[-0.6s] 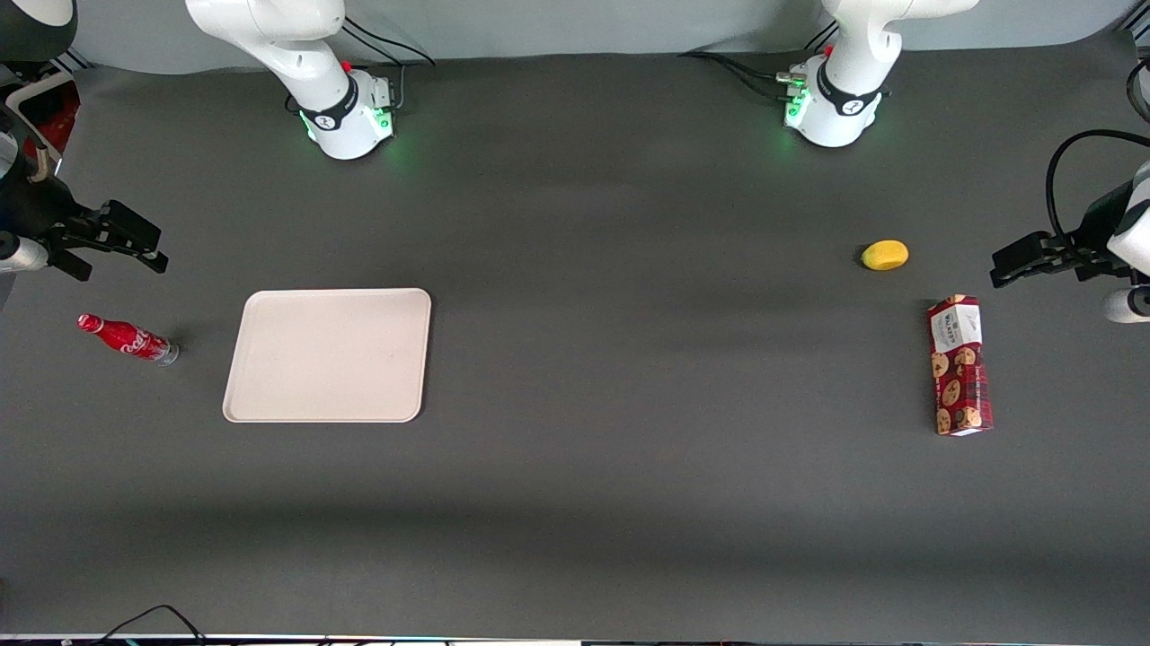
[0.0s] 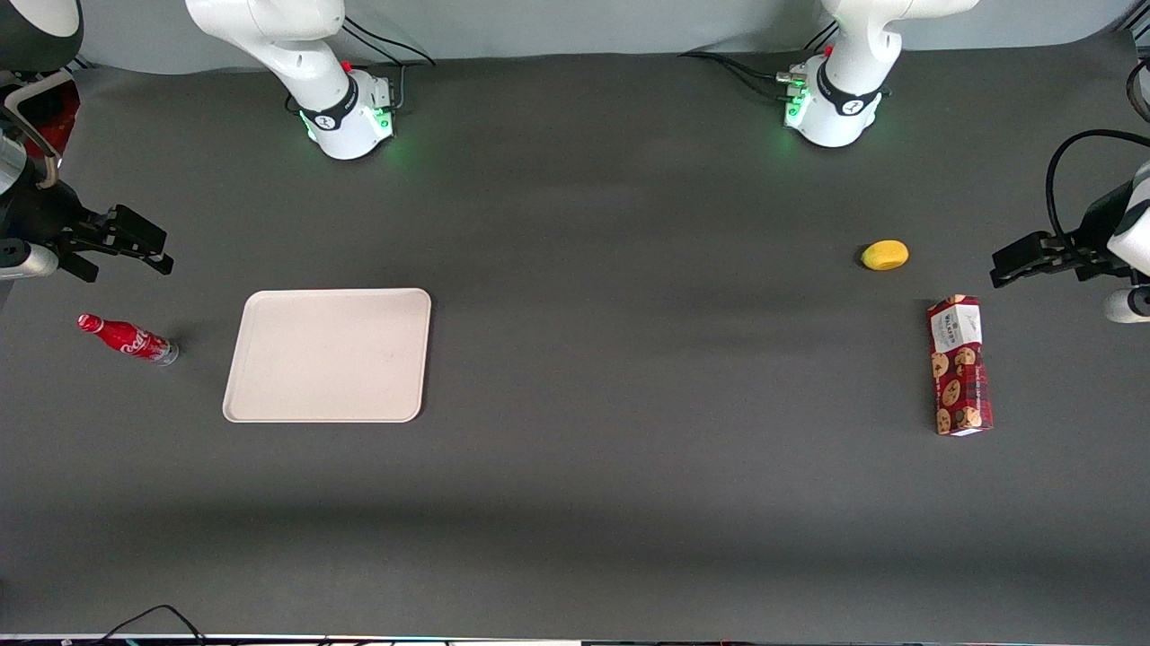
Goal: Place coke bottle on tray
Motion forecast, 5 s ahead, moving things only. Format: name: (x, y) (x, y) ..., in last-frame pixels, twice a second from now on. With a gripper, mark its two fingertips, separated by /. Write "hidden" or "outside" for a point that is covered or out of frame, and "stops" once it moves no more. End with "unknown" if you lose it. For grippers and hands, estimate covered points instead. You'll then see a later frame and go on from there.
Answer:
red coke bottle: (131, 339) (131, 339) (131, 339) (131, 339) (131, 339) (131, 339) (131, 339) (98, 340) (75, 339) (122, 334) (200, 363)
left gripper: (164, 239)/(171, 271) (130, 254)/(136, 282) (96, 270)/(101, 292) (98, 280)/(103, 301) (107, 289)/(113, 309) (117, 298)/(122, 318) (110, 313)/(114, 324) (68, 313)/(73, 324) (40, 309)/(45, 321) (90, 304)/(94, 317) (179, 334)/(183, 345)

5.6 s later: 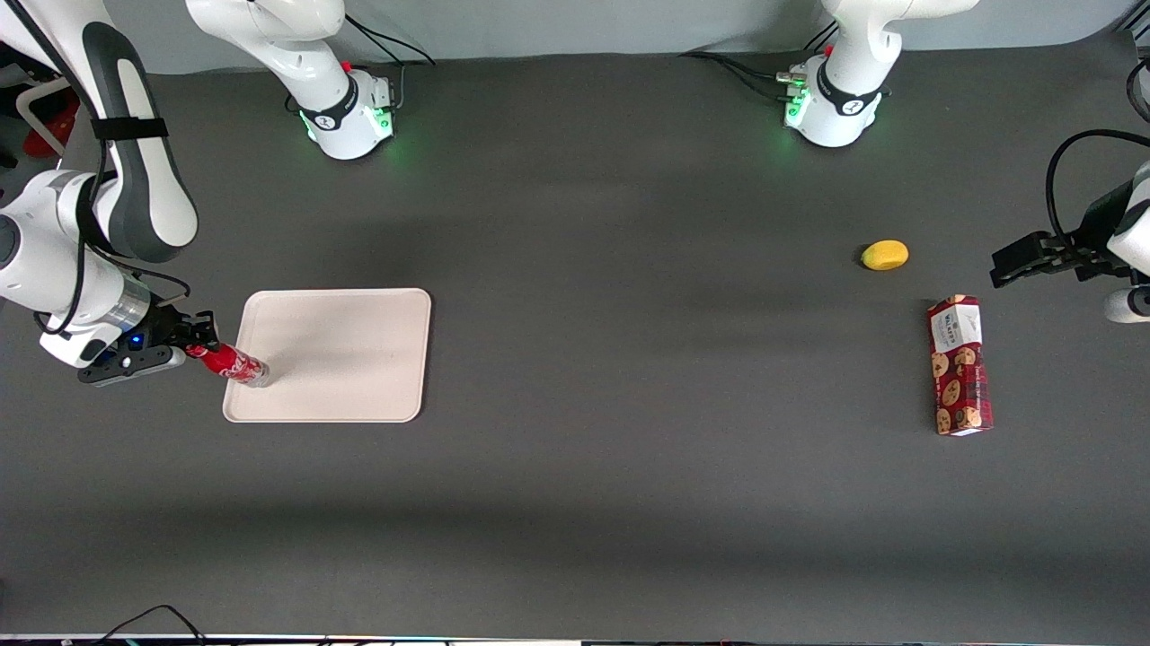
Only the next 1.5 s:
left gripper: (214, 337)/(217, 348) (223, 334)/(225, 348) (200, 316)/(203, 339) (160, 301)/(165, 328)

